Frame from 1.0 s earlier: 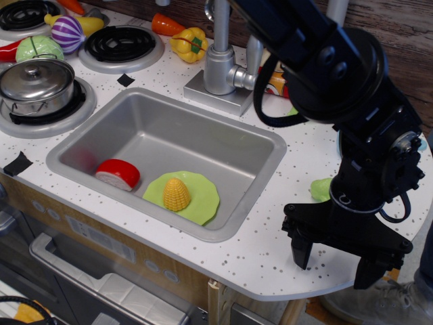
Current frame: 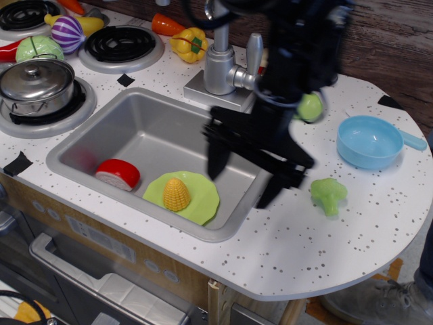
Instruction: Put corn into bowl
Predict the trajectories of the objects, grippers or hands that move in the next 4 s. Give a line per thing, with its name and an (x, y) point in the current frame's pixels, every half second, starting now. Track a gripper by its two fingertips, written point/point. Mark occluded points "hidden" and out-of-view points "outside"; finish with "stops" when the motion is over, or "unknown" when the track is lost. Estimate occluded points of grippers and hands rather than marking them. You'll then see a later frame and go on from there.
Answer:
yellow toy corn: (176, 195) (176, 195) (176, 195) (172, 194) (194, 182) (256, 155) (317, 127) (366, 107) (363, 119)
black robot gripper: (213, 179)/(260, 207) (182, 170)/(220, 194) (172, 181)/(204, 203) (160, 190)/(191, 211) (177, 184)/(208, 204) (237, 158)/(271, 176) (297, 131)/(334, 147) (345, 109)/(385, 125) (346, 108)/(386, 127)

